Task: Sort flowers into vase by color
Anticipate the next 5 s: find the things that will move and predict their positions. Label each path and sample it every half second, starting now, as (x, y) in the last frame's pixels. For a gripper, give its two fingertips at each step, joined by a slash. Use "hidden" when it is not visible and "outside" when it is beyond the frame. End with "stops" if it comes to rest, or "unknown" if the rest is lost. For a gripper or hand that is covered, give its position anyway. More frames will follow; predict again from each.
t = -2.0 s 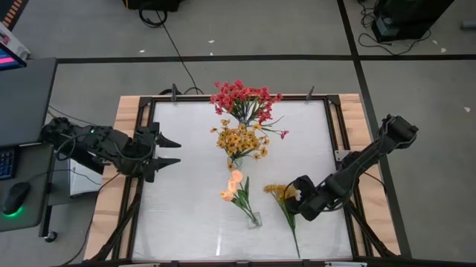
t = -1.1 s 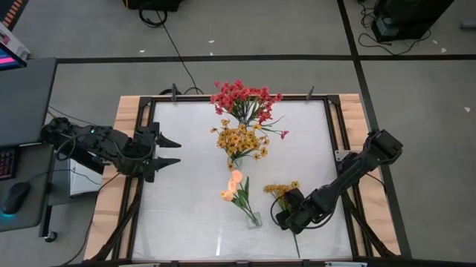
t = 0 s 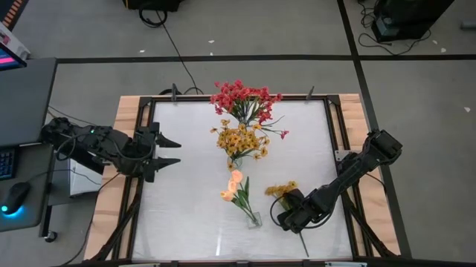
yellow flower bunch: (286, 205) (286, 205) (283, 199) (280, 184) (277, 174) (283, 179) (295, 168) (289, 193) (286, 211) (282, 205) (282, 185)
robot's right gripper: (294, 219)/(297, 217) (295, 218)/(296, 218) (294, 213)/(294, 212) (290, 198)/(290, 197) (285, 185)/(286, 185) (291, 193)/(291, 193) (297, 181)/(298, 180) (295, 188)/(295, 187) (287, 208)/(286, 207) (281, 204)/(281, 203) (275, 183)/(274, 182)

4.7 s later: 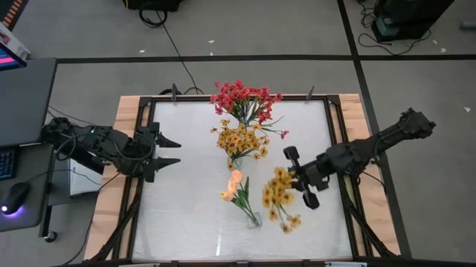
yellow flower bunch: (280, 195) (283, 178) (285, 165) (274, 156) (267, 150) (264, 150) (259, 151) (254, 150) (251, 150) (249, 151) (247, 152)
robot's right gripper: (275, 190)/(275, 190) (273, 173)/(273, 172) (274, 167)/(274, 167) (263, 158)/(262, 158) (257, 153)/(256, 153) (255, 151)/(255, 151) (251, 152)/(251, 152) (247, 150)/(247, 150) (245, 151)/(245, 151) (244, 154)/(244, 154) (244, 156)/(244, 156)

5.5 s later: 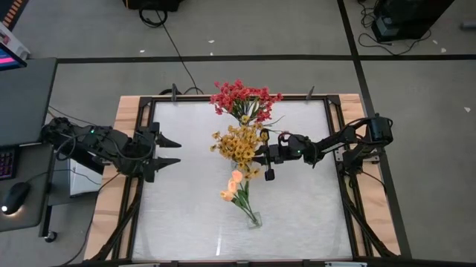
yellow flower bunch: (245, 152) (245, 152) (245, 152) (245, 152) (246, 153) (247, 155) (249, 158) (250, 161) stops
robot's right gripper: (244, 157)/(244, 157) (244, 158)/(244, 158) (244, 158)/(243, 157) (244, 160)/(243, 155) (245, 162)/(243, 153) (248, 164)/(246, 153) (262, 163)/(259, 151) (278, 163)/(275, 152) (289, 160)/(286, 148) (291, 162)/(289, 151) (294, 162)/(293, 151)

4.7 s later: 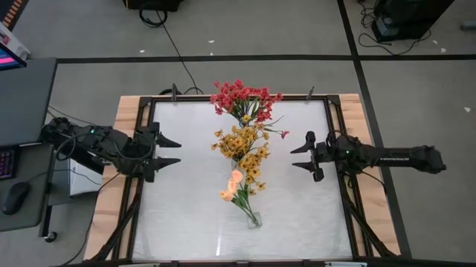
robot's left gripper: (181, 147)/(181, 160) (181, 147)/(181, 160) (181, 147)/(181, 160) (181, 147)/(181, 160) (181, 147)/(181, 160) (181, 147)/(181, 160) (165, 138)/(164, 150) (163, 132)/(163, 143) (179, 137)/(181, 147) (183, 139)/(186, 148) (183, 137)/(186, 146)

